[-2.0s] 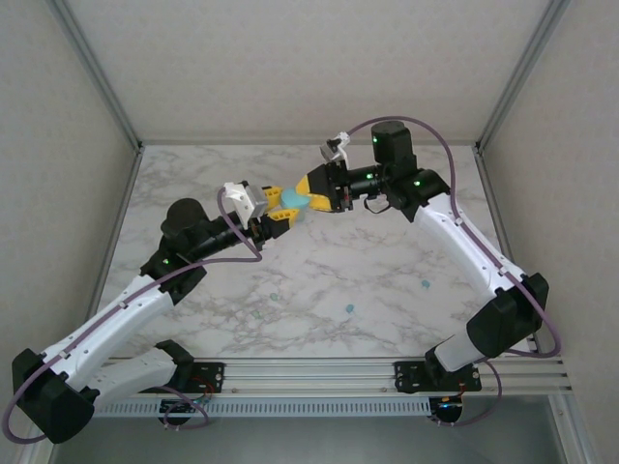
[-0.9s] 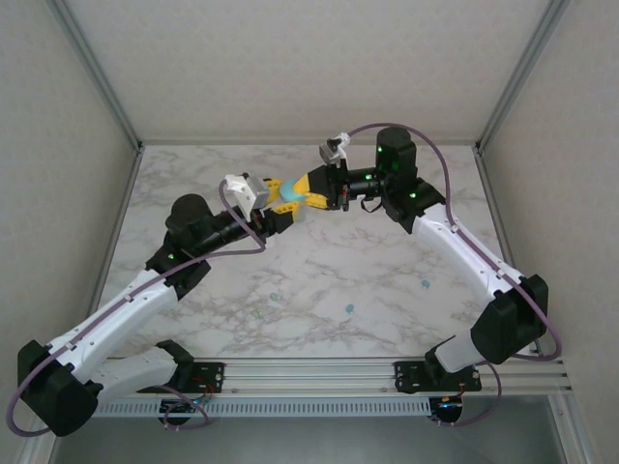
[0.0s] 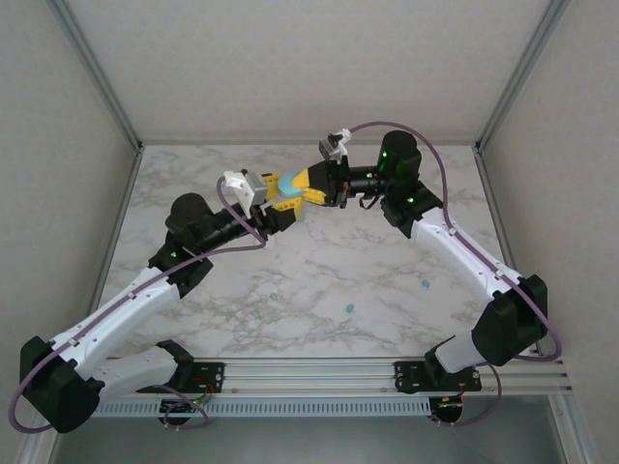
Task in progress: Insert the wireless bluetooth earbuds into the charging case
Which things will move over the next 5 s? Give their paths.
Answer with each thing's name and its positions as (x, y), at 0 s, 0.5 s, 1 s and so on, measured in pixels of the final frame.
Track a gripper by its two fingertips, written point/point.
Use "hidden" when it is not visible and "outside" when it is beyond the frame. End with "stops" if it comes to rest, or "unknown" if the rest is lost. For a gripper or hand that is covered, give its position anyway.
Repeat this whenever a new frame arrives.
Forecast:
blue charging case: (291, 185) (293, 187) (296, 193) (298, 196) (299, 196) (299, 197) (299, 197) (297, 198) (294, 198) stops
robot's left gripper: (289, 181)/(300, 197) (291, 183)/(299, 195) (295, 193)/(302, 204) (296, 196)/(303, 207) (296, 197)/(303, 207) (296, 200)/(303, 210) (297, 202)/(303, 212) (295, 204)/(301, 214) (292, 203)/(298, 213) stops
robot's right gripper: (295, 188)/(295, 193) (295, 189)/(295, 194) (303, 187)/(310, 193) (312, 209)/(323, 204) (311, 207)/(323, 202) (310, 192)/(324, 189) (316, 185)/(333, 183) (392, 218)/(409, 227) (368, 274)/(381, 280) (345, 300)/(358, 304) (344, 305)/(353, 308)

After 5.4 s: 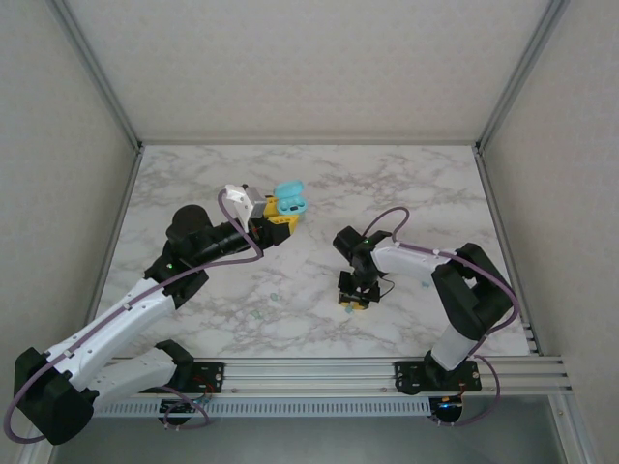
blue earbud: (348, 309) (350, 308) (348, 310) (352, 309) (345, 289) (332, 256) (319, 223) (310, 210) (305, 205) stops
robot's right gripper: (342, 306)/(350, 308) (344, 305)/(351, 307) (342, 310)/(349, 311) (346, 309)/(353, 310) (336, 293)/(341, 295) (311, 253)/(313, 255) (314, 218)/(316, 220) (307, 199)/(309, 200) (304, 199)/(307, 200) stops

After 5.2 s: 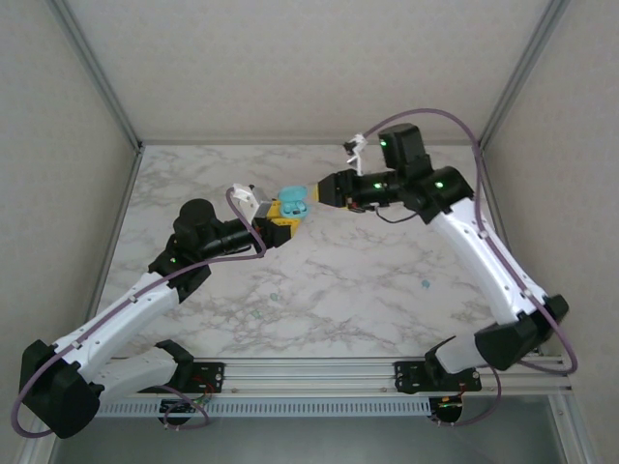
robot's right gripper: (313, 197)/(322, 200) (421, 258)/(433, 269) (419, 274)/(432, 284) (415, 275)/(425, 284) (405, 275)/(415, 283) (409, 275)/(422, 283) (406, 276)/(418, 285) (404, 280)/(415, 287) stops

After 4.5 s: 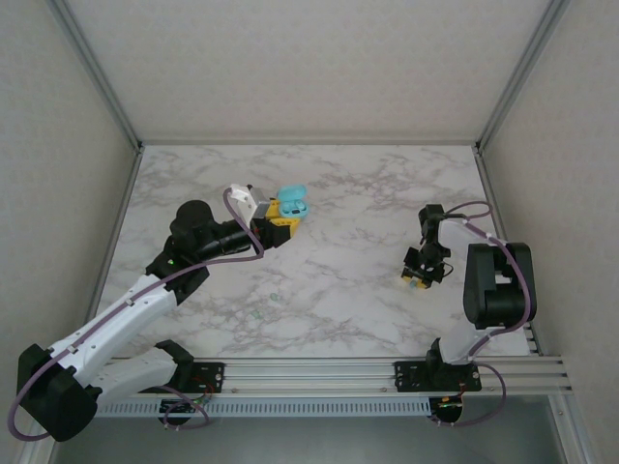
blue earbud: (413, 283) (413, 284) (382, 247) (349, 208) hidden hidden hidden hidden hidden hidden (295, 207)
robot's right gripper: (405, 280)/(413, 284) (408, 282)/(413, 284) (386, 252)/(389, 254) (350, 200)/(352, 201) (298, 198)/(302, 198) (289, 200)/(293, 201) (290, 202)/(294, 202) (286, 204)/(291, 205) (288, 204)/(297, 204) (288, 199)/(298, 200) (291, 197)/(302, 197)

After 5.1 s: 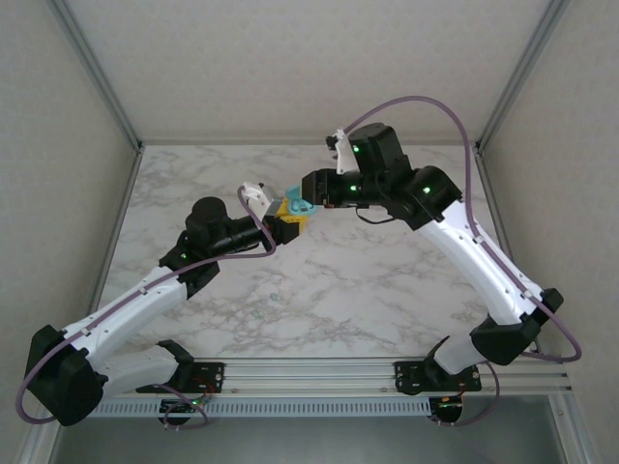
blue charging case: (301, 201) (303, 202) (303, 207) (302, 204) (302, 201) (304, 200) (305, 201) (324, 202) (341, 215) (347, 237) (353, 252)
robot's left gripper: (298, 206)/(305, 215) (300, 208)/(306, 218) (299, 206)/(305, 216) (299, 202)/(305, 212) (299, 200)/(305, 209) (302, 199)/(308, 208) (301, 197)/(311, 212) (296, 195)/(310, 215) (266, 188)/(291, 208) (254, 193)/(282, 206) (252, 193)/(282, 206)
robot's right gripper: (300, 190)/(311, 190) (302, 167)/(317, 170) (300, 196)/(315, 200) (301, 197)/(310, 206) (298, 198)/(301, 205) (301, 198)/(304, 205) (303, 199)/(305, 204) (317, 196)/(320, 202) (348, 228)/(352, 234) (346, 239)/(350, 244) (348, 245)/(355, 251)

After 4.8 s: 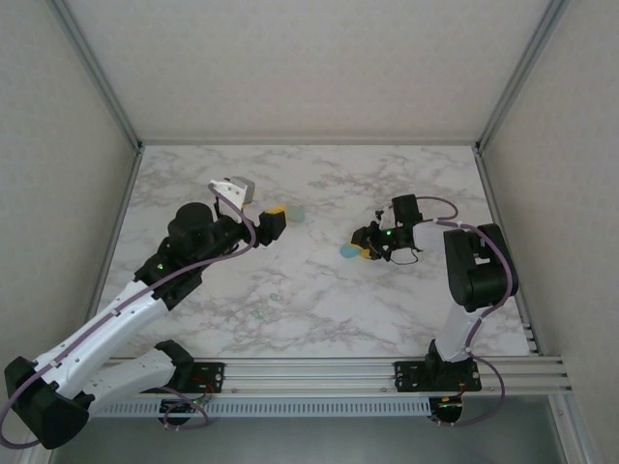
pale green charging case: (295, 214) (295, 214) (295, 214) (295, 214) (295, 214) hidden hidden hidden (316, 203) stops
robot's left gripper: (253, 192)/(282, 206) (252, 193)/(282, 206) (219, 196)/(253, 196) (189, 210)/(224, 201) (183, 214)/(219, 205) (182, 215)/(218, 206) (185, 214)/(220, 206) (239, 197)/(262, 188) (286, 191)/(304, 190) (305, 197)/(314, 196) (309, 195)/(313, 194)
robot's right gripper: (348, 245)/(353, 250) (353, 247)/(364, 256) (335, 213)/(350, 214) (296, 220)/(310, 207) (295, 227)/(303, 210) (292, 226)/(298, 213) (293, 229)/(297, 221) (308, 213)/(312, 200) (310, 216)/(315, 202) (309, 214)/(315, 201) (317, 222)/(327, 201)

